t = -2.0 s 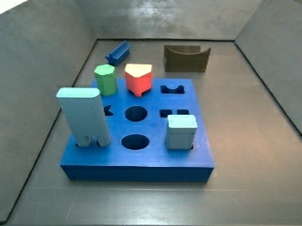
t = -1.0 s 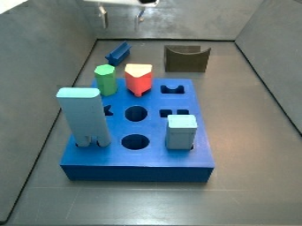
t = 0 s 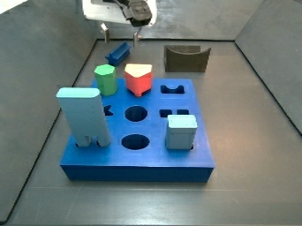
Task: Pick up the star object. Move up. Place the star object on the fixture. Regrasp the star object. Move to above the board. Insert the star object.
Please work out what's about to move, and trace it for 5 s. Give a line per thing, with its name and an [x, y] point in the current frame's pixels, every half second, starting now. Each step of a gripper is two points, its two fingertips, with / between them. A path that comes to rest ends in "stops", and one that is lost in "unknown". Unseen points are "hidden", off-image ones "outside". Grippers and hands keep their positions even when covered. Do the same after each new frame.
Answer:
blue star peg: [118, 53] [118, 53] [118, 53] [118, 53] [116, 53] [116, 53] [116, 51] [115, 40] [114, 30] [112, 17] [110, 7]
gripper: [135, 47]/[110, 44] [132, 54]/[109, 49] [135, 58]/[112, 53] [132, 58]/[110, 53] [126, 56]/[116, 54] [127, 56]/[117, 53] [127, 54]/[117, 52] [126, 42]/[116, 40] [127, 33]/[116, 31] [126, 20]/[115, 19] [124, 5]/[112, 4]

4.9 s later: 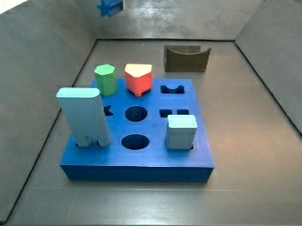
blue star peg: [110, 7] hidden hidden hidden hidden [159, 0] [170, 0] [178, 1] [183, 2] [187, 3] [187, 22]
gripper: [124, 9]/[113, 8] outside outside outside outside [169, 0]/[155, 1] [177, 2]/[163, 2] [186, 3]/[172, 2] [192, 3]/[178, 2] [194, 7]/[181, 7] [192, 32]/[179, 32]

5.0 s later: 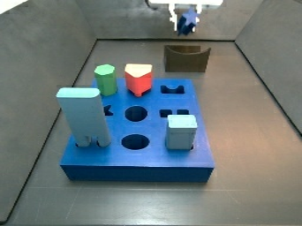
blue star peg: [187, 22] [187, 40] [188, 47] stops
gripper: [192, 32]/[179, 32] [191, 50]/[179, 49] [201, 50]/[174, 49] [204, 31]/[176, 30] [209, 17]/[179, 15] [216, 1]/outside [216, 3]/outside [214, 2]/outside outside outside outside

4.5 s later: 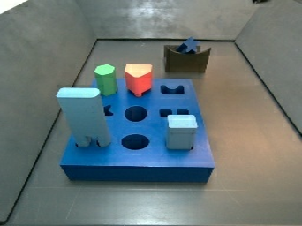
blue star peg: [188, 47] [188, 47] [188, 47] [188, 47] [191, 39] [195, 31] [197, 27] hidden hidden hidden hidden
gripper: outside outside [205, 13]/[174, 12] [201, 33]/[172, 34] [199, 49]/[172, 50] [197, 43]/[184, 43] [208, 16]/[195, 17] outside outside outside outside

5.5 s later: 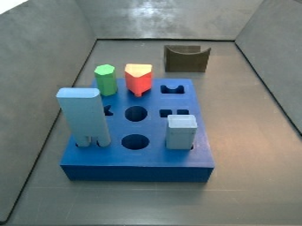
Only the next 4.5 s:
blue star peg: hidden hidden hidden hidden hidden [96, 70] [97, 78] [98, 86] [102, 94] [104, 100]
blue board with holes: [138, 128] [138, 128] [138, 128] [138, 128] [138, 128] [138, 128] [138, 128] [138, 128] [143, 130] [145, 131]
tall light-blue two-pronged peg: [84, 117] [84, 117] [84, 117] [84, 117] [84, 117] [84, 117] [84, 117] [84, 117] [88, 119] [90, 120]
light-blue rectangular peg: [181, 132] [181, 132] [181, 132] [181, 132] [181, 132] [181, 132] [181, 132] [181, 132] [186, 134] [189, 134]
gripper: outside outside outside outside [102, 37]/[75, 34] [111, 69]/[89, 64] [114, 82]/[96, 76] [109, 86]/[92, 79] [108, 91]/[91, 84] [118, 105]/[103, 96]

